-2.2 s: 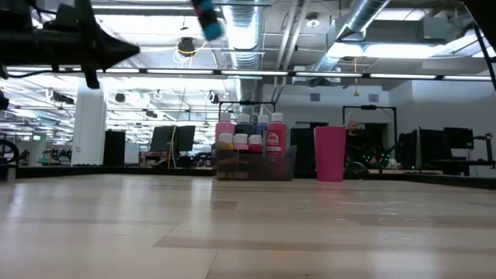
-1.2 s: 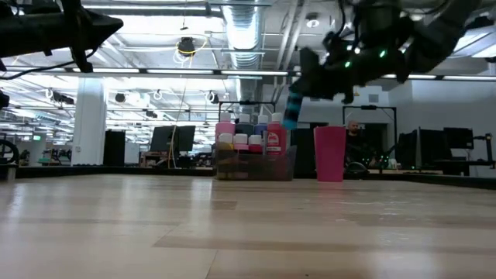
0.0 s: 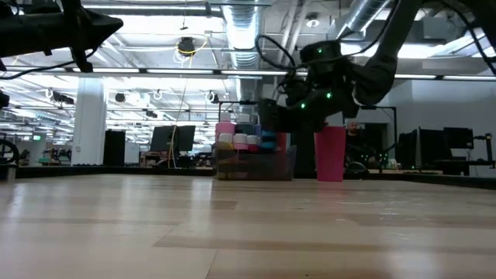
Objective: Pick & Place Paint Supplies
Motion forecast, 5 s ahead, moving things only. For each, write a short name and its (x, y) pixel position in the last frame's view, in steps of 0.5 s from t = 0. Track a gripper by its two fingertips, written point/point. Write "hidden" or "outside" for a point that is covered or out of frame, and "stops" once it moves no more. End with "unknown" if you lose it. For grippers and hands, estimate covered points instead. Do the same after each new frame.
blue paint bottle with black stripes: (268, 140) (265, 154) stops
robot's right gripper: (263, 128)/(270, 129) (258, 137)/(267, 138) (257, 143)/(269, 145) (254, 116)/(271, 120) (218, 32)/(232, 47) outside outside outside outside outside outside

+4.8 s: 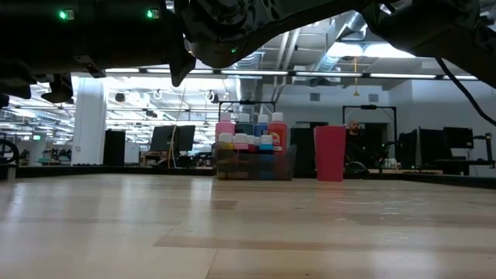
yellow paint bottle with black stripes: hidden hidden hidden hidden hidden (114, 94) (270, 104) (282, 112) (280, 128) (281, 137) (281, 146)
robot's right gripper: outside outside outside outside outside (100, 51)/(110, 62) (262, 81)/(268, 84) (282, 92)/(288, 93) (275, 112)/(281, 113) (277, 122)/(283, 123) (275, 131)/(282, 132)

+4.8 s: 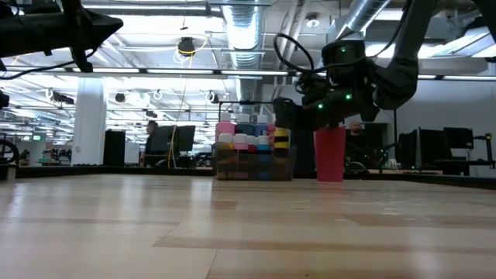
yellow paint bottle with black stripes: (281, 143) (280, 151) (278, 157) stops
robot's left gripper: (123, 22)/(123, 22) (122, 22)/(122, 22) (122, 22)/(122, 22) (122, 22)/(122, 22) (126, 27)/(126, 27) (138, 42)/(138, 42) (135, 38)/(135, 38) (120, 18)/(120, 18) stops
robot's right gripper: (277, 125)/(283, 126) (271, 135)/(281, 136) (266, 125)/(278, 126) (310, 4)/(317, 11) (371, 14)/(371, 15) (387, 44)/(387, 44) (391, 66)/(390, 66) stops

